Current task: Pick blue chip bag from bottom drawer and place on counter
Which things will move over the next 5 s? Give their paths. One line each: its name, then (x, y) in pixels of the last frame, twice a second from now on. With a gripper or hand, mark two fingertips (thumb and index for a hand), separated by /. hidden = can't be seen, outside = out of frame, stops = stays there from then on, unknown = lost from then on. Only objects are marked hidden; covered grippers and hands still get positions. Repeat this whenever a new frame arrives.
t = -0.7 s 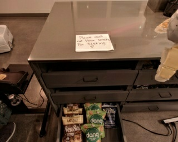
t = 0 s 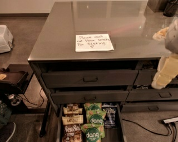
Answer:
robot gripper: (153, 37)/(154, 87) (141, 56)/(140, 103) (128, 75)/(126, 119) (123, 85)/(121, 126) (118, 95)/(116, 133) (116, 98)/(115, 135) (113, 101)/(115, 136) (112, 104)/(113, 135) (112, 106)/(112, 136) (109, 107)/(112, 137) (107, 107)/(111, 135)
human hand: outside outside (8, 135)/(10, 141) outside outside outside (0, 135)/(1, 140) outside outside outside outside

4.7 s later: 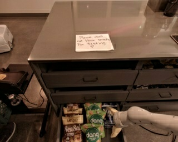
blue chip bag: (110, 117) (110, 117) (110, 117) (110, 117) (110, 117) (110, 117) (110, 118) (110, 118) (110, 118) (112, 119) (113, 119)
robot gripper: (107, 108)/(111, 137) (107, 107)/(110, 134) (107, 106)/(109, 131) (107, 106)/(108, 130) (108, 108)/(108, 131) (108, 108)/(109, 132) (108, 108)/(109, 130) (107, 110)/(108, 128) (106, 111)/(107, 125) (109, 113)/(110, 124) (112, 114)/(113, 124)

